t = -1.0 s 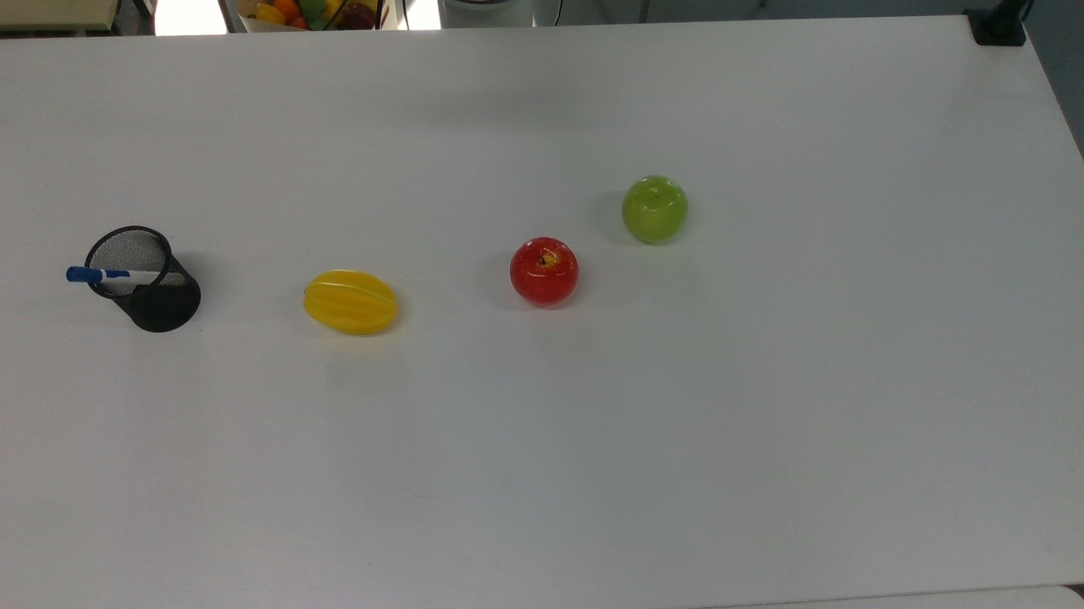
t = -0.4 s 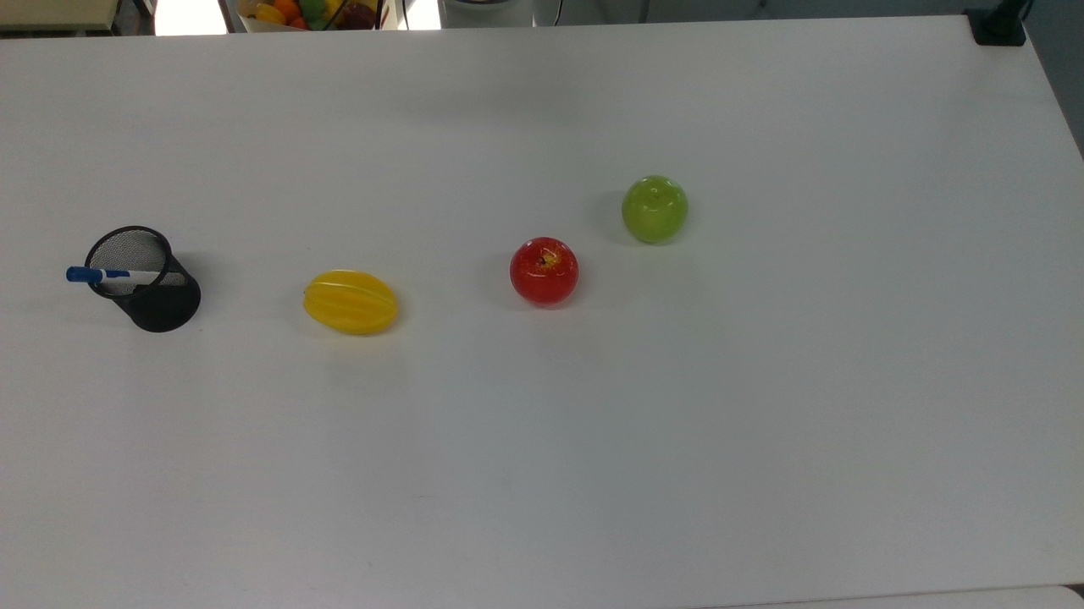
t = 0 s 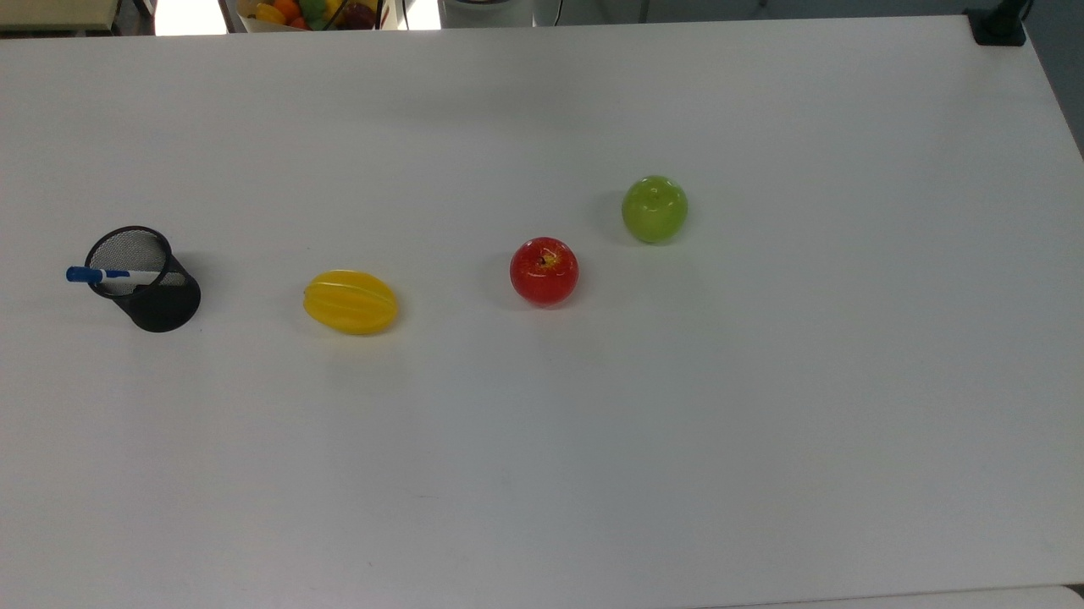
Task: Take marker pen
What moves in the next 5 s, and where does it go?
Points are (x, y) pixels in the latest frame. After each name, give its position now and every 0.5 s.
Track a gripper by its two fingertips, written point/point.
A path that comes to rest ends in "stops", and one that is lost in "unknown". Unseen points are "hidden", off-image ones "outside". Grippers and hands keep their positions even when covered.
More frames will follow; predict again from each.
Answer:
blue and white marker pen: (125, 276) (125, 276) (125, 276) (125, 276) (125, 276) (125, 276) (124, 276) (122, 276) (120, 272) (82, 257) (70, 202)
gripper: outside (175, 24)/(259, 46) (78, 116)/(149, 148) (32, 187)/(90, 221) (40, 235)/(89, 267) (47, 247)/(86, 272) (44, 247)/(81, 269) (61, 258)/(94, 278) (78, 273)/(90, 279) (49, 270)/(60, 277) outside

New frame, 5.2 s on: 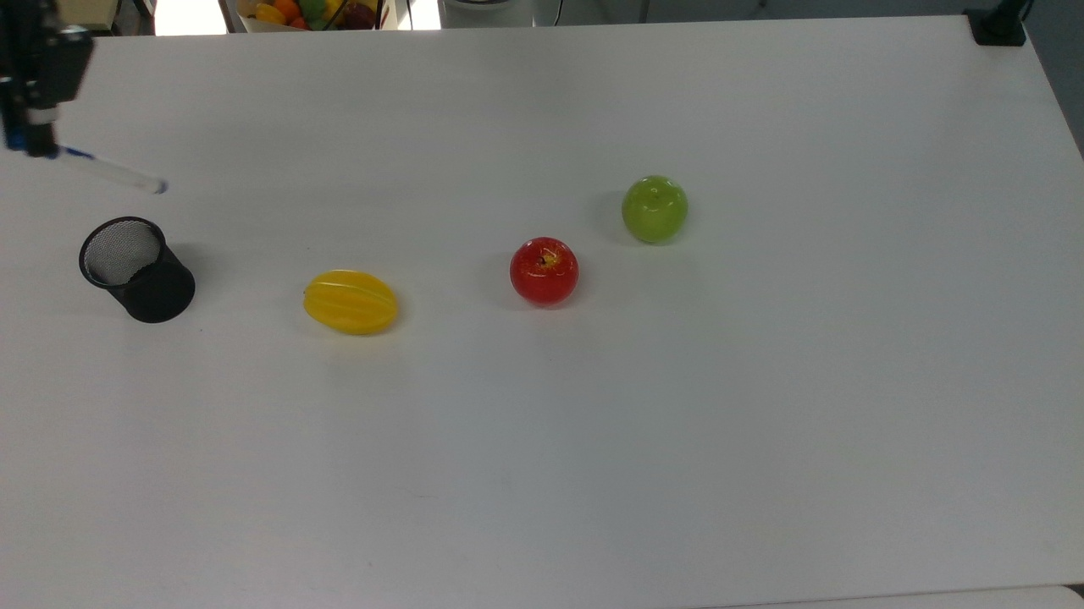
blue and white marker pen: (85, 162) (266, 111) (428, 77) (473, 116) (485, 138) (495, 156) (502, 172) (509, 179) stops
gripper: (25, 149)/(39, 153) (240, 97)/(256, 99) (416, 98)/(431, 98) (467, 153)/(481, 152) (479, 175)/(491, 174) (489, 197)/(502, 196) (482, 206)/(510, 204) (451, 202)/(522, 199) (356, 87)/(441, 93) (325, 1)/(414, 9) unknown

